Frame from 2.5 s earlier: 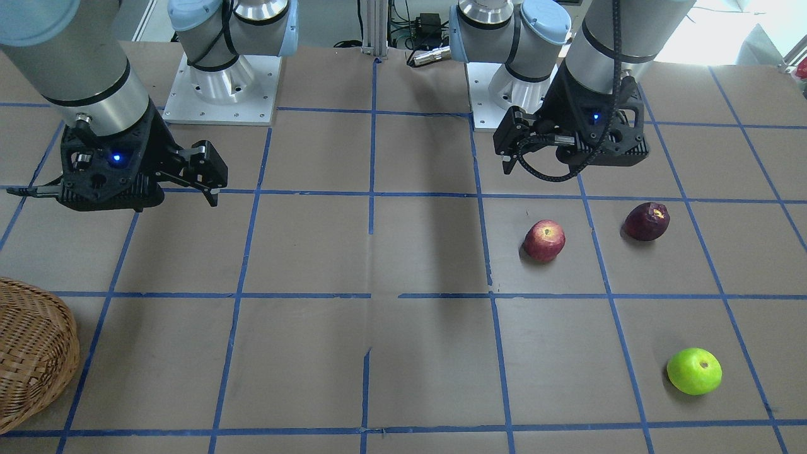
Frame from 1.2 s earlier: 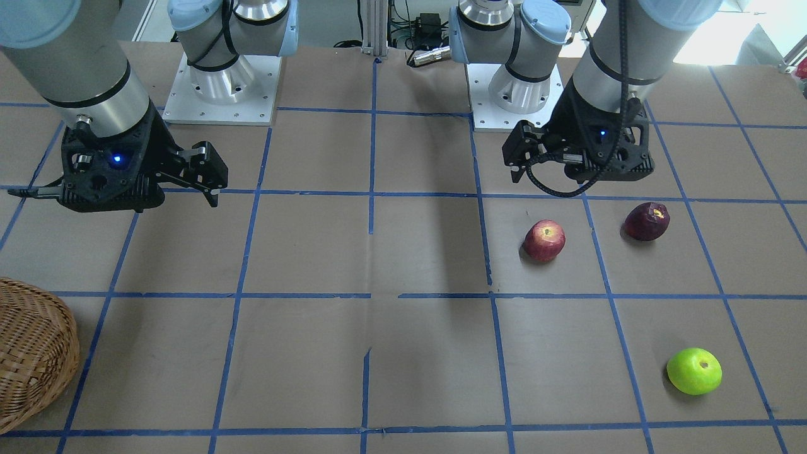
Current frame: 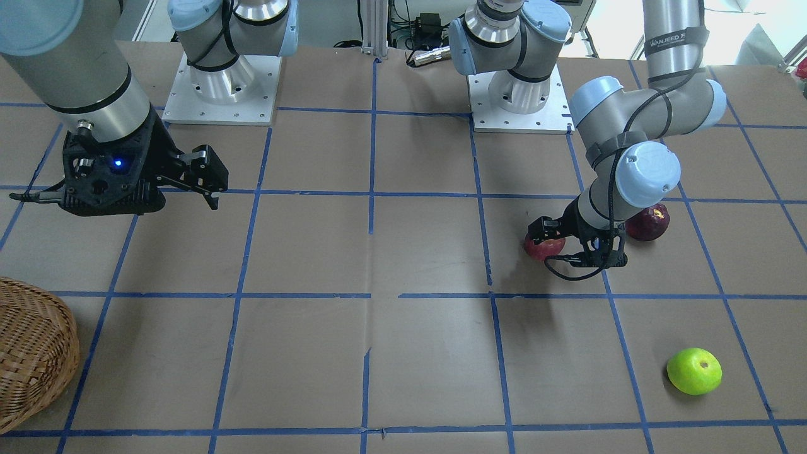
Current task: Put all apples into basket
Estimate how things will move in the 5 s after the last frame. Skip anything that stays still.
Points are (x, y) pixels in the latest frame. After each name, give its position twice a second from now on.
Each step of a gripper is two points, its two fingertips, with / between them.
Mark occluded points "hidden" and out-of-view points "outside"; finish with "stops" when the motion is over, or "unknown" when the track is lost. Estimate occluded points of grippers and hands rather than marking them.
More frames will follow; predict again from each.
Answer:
red apple: (543, 241) (550, 245) (556, 249) (539, 257) (455, 274) (377, 290) stops
robot's left gripper: (577, 239)/(536, 240) (568, 240)/(528, 240) (569, 245)/(536, 244) (569, 256)/(536, 262) (466, 282)/(433, 296) (398, 280)/(364, 291) (403, 274)/(360, 288) (459, 250)/(413, 262) (558, 218)/(510, 221) (643, 223)/(596, 219) (702, 229)/(657, 220)
robot's right gripper: (214, 205)/(147, 210) (214, 205)/(148, 210) (214, 206)/(148, 211) (214, 206)/(147, 211) (213, 206)/(147, 211) (211, 206)/(145, 210) (211, 205)/(145, 210) (222, 214)/(157, 219) (309, 247)/(253, 254) (394, 261)/(345, 266) (403, 283)/(357, 289)

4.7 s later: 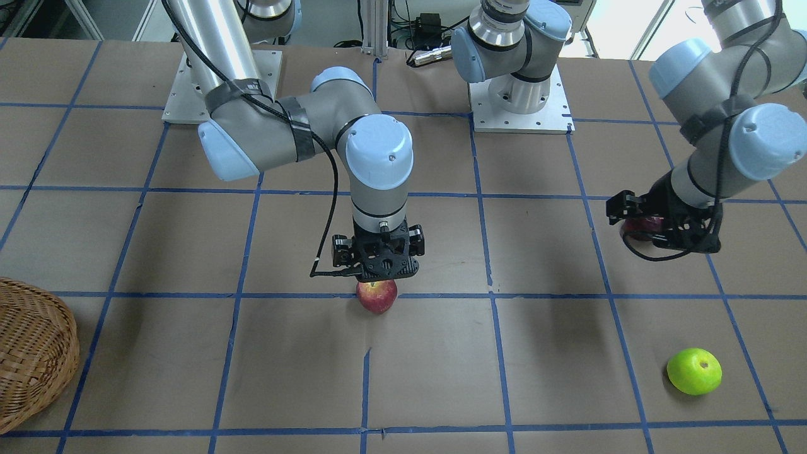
red apple: (377, 290) (377, 290) (377, 290) (286, 292) (174, 295) hidden hidden hidden hidden hidden hidden
dark purple apple: (647, 222) (647, 222) (647, 222) (647, 222) (647, 222) (626, 231) (603, 242) (567, 254) (460, 272) (378, 286) (378, 286)
robot's left gripper: (669, 228)/(622, 221) (700, 226)/(658, 217) (686, 230)/(647, 220) (665, 229)/(628, 220) (662, 229)/(627, 221) (677, 233)/(644, 226) (646, 245)/(609, 248) (499, 270)/(464, 284) (400, 276)/(367, 290) (402, 277)/(361, 295) (489, 274)/(445, 292)
robot's right gripper: (403, 266)/(356, 272) (397, 290)/(352, 296) (388, 292)/(345, 298) (372, 293)/(332, 299) (215, 291)/(162, 303) (10, 281)/outside outside outside outside outside (31, 316)/outside

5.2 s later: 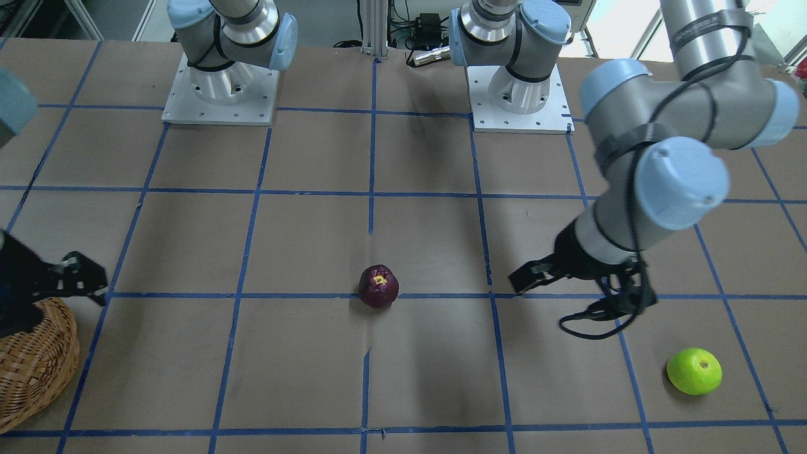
dark purple apple: (378, 286) (378, 286) (378, 286) (378, 286) (378, 286) (242, 295) (88, 305) (54, 317) (24, 329) (0, 338) (0, 338)
green apple: (694, 371) (694, 371) (694, 371) (694, 371) (694, 371) (690, 350) (686, 326) (586, 308) (483, 291) (398, 278) (369, 280)
robot's left gripper: (563, 274)/(517, 289) (705, 307)/(652, 311) (750, 362)/(695, 355) (732, 376)/(681, 366) (721, 381)/(673, 371) (718, 377)/(674, 369) (707, 335)/(665, 334) (630, 280)/(587, 288) (482, 267)/(440, 282) (407, 274)/(369, 288) (389, 270)/(347, 284)
robot's right gripper: (106, 301)/(40, 325) (297, 259)/(242, 273) (392, 252)/(344, 259) (400, 273)/(355, 274) (397, 289)/(355, 286) (348, 291)/(308, 288) (135, 303)/(85, 306) (10, 318)/outside outside (0, 324)/outside (45, 319)/outside

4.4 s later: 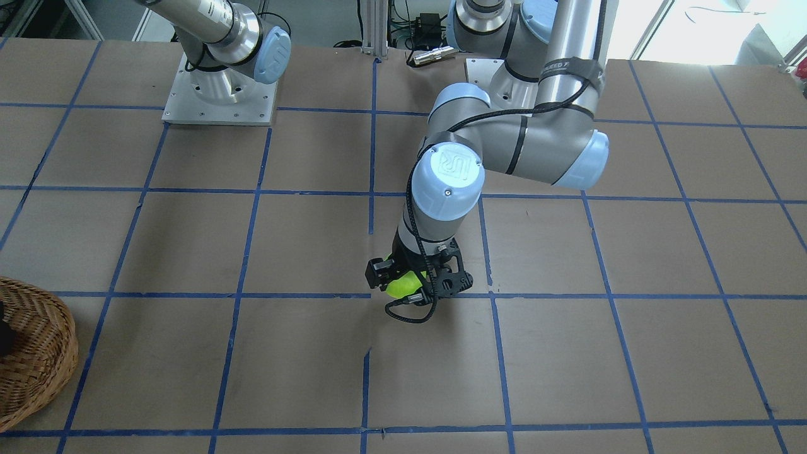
green apple: (405, 277) (376, 279) (366, 280) (366, 280) (366, 280) (366, 280) (338, 284) (229, 302) (119, 320) (32, 337) (19, 355)
robot's left gripper: (417, 272)/(378, 287) (390, 272)/(351, 285) (406, 262)/(361, 274) (477, 200)/(426, 206) (552, 155)/(496, 154) (571, 153)/(513, 149) stops
robot's right gripper: outside (32, 319)/outside (81, 316)/(18, 331) (207, 302)/(151, 316) (361, 269)/(310, 273) (394, 274)/(349, 273) (389, 277)/(347, 276) (368, 299)/(326, 297) (219, 327)/(169, 331) (47, 316)/outside (31, 332)/outside

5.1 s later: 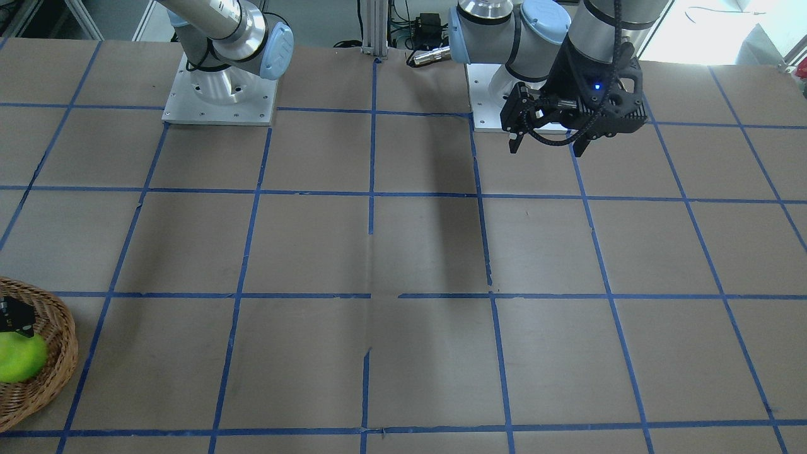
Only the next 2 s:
robot's right gripper: (30, 333)/outside (30, 321)/outside (206, 230)/(143, 247) (232, 175)/(171, 189) (222, 179)/(160, 187)

